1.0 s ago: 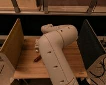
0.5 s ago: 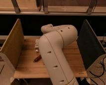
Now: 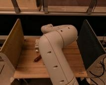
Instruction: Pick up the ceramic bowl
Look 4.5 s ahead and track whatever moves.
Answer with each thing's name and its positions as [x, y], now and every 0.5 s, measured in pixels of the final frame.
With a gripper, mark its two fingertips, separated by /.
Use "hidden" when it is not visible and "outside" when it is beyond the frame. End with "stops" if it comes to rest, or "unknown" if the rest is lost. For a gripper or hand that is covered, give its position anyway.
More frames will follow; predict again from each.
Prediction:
red-brown ceramic bowl: hidden hidden hidden hidden hidden hidden hidden hidden [49, 41] [46, 41]
robot's right gripper: [42, 44]/[51, 43] [42, 44]/[51, 43] [42, 44]/[51, 43] [40, 46]/[49, 44] [41, 48]/[50, 46] [44, 48]/[50, 47] [46, 47]/[47, 47] [46, 44]/[47, 44] [45, 40]/[46, 40] [41, 39]/[41, 39]

